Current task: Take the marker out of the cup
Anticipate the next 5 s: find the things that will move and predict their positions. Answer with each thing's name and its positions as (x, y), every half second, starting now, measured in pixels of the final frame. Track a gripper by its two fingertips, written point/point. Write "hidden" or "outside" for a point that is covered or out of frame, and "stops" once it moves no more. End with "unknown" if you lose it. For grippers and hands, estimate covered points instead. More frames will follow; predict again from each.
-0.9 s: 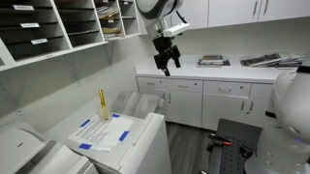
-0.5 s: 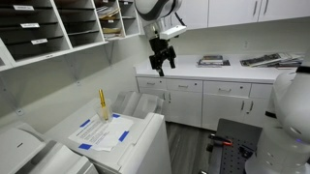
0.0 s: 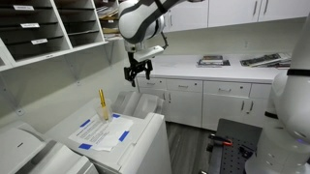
yellow marker: (104, 105) (104, 105) (104, 105) (103, 105) (101, 100) (98, 95) (96, 87) (97, 86) (101, 103) (107, 118) (112, 128)
black robot gripper: (134, 87)/(148, 79) (111, 93)/(128, 87) (98, 98)/(117, 93) (96, 99)/(110, 94) (94, 92)/(104, 88) (93, 84)/(98, 82) (91, 75)/(95, 74) (91, 73)/(95, 71) (93, 90)/(98, 88) (97, 108)/(102, 105) (101, 121)/(105, 117)

